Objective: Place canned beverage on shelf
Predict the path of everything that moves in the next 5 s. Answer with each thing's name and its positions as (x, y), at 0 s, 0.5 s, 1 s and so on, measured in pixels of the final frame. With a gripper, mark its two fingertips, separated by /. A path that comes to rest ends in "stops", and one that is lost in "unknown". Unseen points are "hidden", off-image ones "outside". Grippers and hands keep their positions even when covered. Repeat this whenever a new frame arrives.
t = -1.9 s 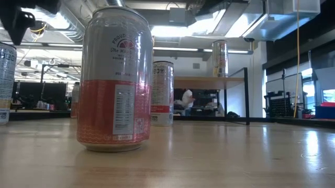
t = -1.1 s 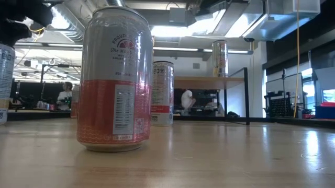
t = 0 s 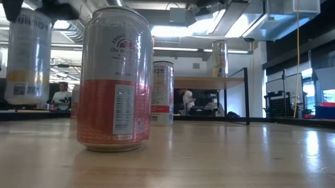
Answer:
white Celsius can with yellow band: (29, 56) (27, 63) (21, 71) (20, 71) (19, 71) (19, 71) (19, 71) (23, 72) (21, 72) (10, 72) (12, 74)
robot's left gripper: (43, 42)/(20, 30) (52, 44)/(15, 33) (57, 50)/outside (61, 2)/outside outside outside outside (14, 61)/(7, 46) (17, 61)/(12, 46) (0, 67)/outside outside
robot's right gripper: outside/(197, 7) outside outside/(168, 6) outside/(165, 5) outside/(127, 2) (78, 10)/(100, 32) (65, 34)/(88, 51) (63, 31)/(86, 50) (60, 39)/(84, 56) (44, 28)/(72, 46) (42, 37)/(72, 53)

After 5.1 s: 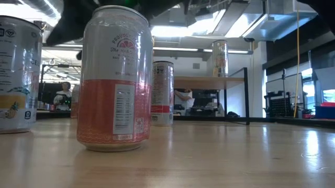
white Celsius can with yellow band: (13, 74) (17, 74) (20, 74) (16, 73) (10, 71) (4, 70) (3, 70) (5, 69) (10, 69) (15, 70) (17, 70)
robot's left gripper: outside (10, 70)/(11, 70) (20, 69)/(22, 69) outside outside outside outside outside outside (2, 67)/outside (3, 67)/outside
robot's right gripper: (52, 44)/(79, 57) (60, 45)/(83, 59) (55, 43)/(79, 58) (47, 42)/(75, 59) (50, 44)/(77, 60) (38, 35)/(69, 56) outside/(73, 28) outside/(51, 20) outside/(38, 30) (9, 20)/(45, 47) (2, 30)/(35, 51)

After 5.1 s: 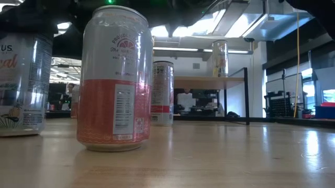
white Celsius can with yellow band: (17, 70) (57, 35) (86, 0) hidden (243, 7) (233, 32) (227, 52) (228, 54) stops
robot's left gripper: (2, 67)/outside outside outside outside (122, 5)/outside (135, 13)/(142, 7) (135, 14)/(142, 7) (136, 15)/(143, 9) (136, 15)/(143, 9) (136, 15)/(142, 10) (140, 13)/(148, 6)
robot's right gripper: (4, 29)/(33, 48) outside outside outside outside (221, 22)/(221, 30) (219, 36)/(219, 42) (220, 40)/(220, 46) (219, 41)/(220, 47) (219, 36)/(220, 42) (225, 7)/(225, 19)

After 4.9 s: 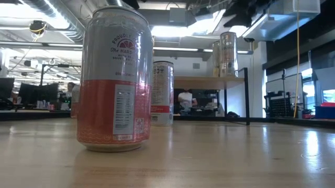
robot's left gripper: (139, 13)/(147, 7) (142, 9)/outside (123, 29)/(124, 18) (128, 47)/(133, 38) (155, 57)/(167, 50) (162, 70)/(177, 64) (161, 72)/(176, 69) (166, 60)/(181, 56) (160, 69)/(176, 65) (160, 77)/(175, 74) (164, 82)/(175, 80)
robot's right gripper: (223, 17)/(224, 26) outside outside (187, 30)/(190, 42) (214, 34)/(210, 43) (225, 31)/(217, 38) (219, 31)/(214, 38) (218, 32)/(214, 38) (219, 32)/(214, 38) (216, 30)/(212, 37) (214, 26)/(209, 35)

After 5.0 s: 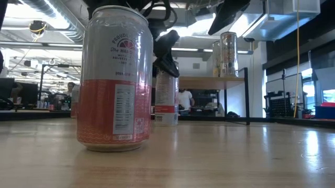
white Celsius Peach Vibe can with red band: (167, 93) (181, 70) (181, 80) (182, 90) (180, 90) (180, 90) (181, 90) (182, 90) (177, 22) (196, 34) (199, 54)
robot's left gripper: (164, 82)/(175, 80) (181, 60)/(187, 54) (189, 68)/(191, 63) (189, 71)/(191, 66) (170, 40)/(173, 25) (128, 60)/(128, 48) (125, 62)/(125, 49) (132, 49)/(132, 34) (129, 26)/(130, 8) (130, 28)/(132, 10) (131, 28)/(134, 12)
robot's right gripper: (214, 26)/(209, 35) (218, 25)/(211, 36) (208, 36)/(201, 49) (206, 39)/(200, 53) (201, 35)/(196, 49) (175, 39)/(173, 52) (174, 59)/(174, 69) (178, 63)/(178, 69) (176, 0)/(177, 10) (192, 22)/(195, 27) (195, 43)/(197, 47)

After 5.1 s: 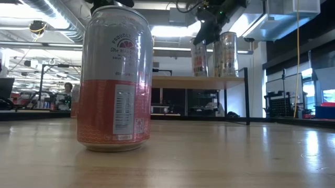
robot's left gripper: (131, 28)/(134, 12) (131, 28)/(135, 13) (131, 28)/(135, 13) (131, 28)/(134, 13) (131, 27)/(132, 11) (129, 25)/(126, 7) (120, 27)/outside (130, 9)/outside (133, 43)/(126, 6) (134, 39)/outside outside
robot's right gripper: (195, 44)/(197, 48) (194, 44)/(198, 49) (193, 38)/(197, 43) (190, 11)/(193, 20) outside/(180, 8) outside/(178, 1) outside outside/(231, 19) outside/(245, 12) outside/(238, 14) outside

